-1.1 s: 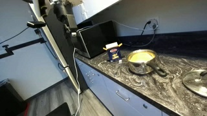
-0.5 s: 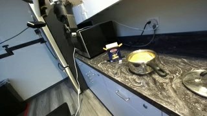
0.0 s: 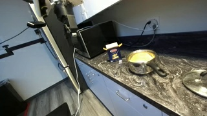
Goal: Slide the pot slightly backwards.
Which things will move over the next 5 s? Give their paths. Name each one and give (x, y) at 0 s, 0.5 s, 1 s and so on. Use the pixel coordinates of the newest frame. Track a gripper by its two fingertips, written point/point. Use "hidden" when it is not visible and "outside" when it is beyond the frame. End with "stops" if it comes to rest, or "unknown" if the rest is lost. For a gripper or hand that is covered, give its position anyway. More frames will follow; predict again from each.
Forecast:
gripper: (76, 43)/(71, 46) (91, 43)/(89, 43) (128, 44)/(123, 42) (149, 48)/(139, 45) (153, 52)/(142, 47) (164, 58)/(149, 53) (167, 59)/(151, 55) (162, 61)/(154, 58) (155, 60)/(153, 60) (151, 59)/(150, 59) (145, 60)/(145, 60)

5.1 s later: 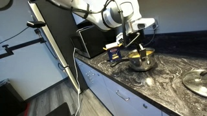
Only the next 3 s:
steel pot with black handle: (140, 60) (138, 62) (138, 65) stops
gripper: (144, 61)/(144, 60) (141, 64)/(141, 63) (141, 67)/(141, 67) (142, 72)/(142, 70) (143, 65)/(140, 58) (135, 45)/(130, 40) (129, 36)/(123, 33)

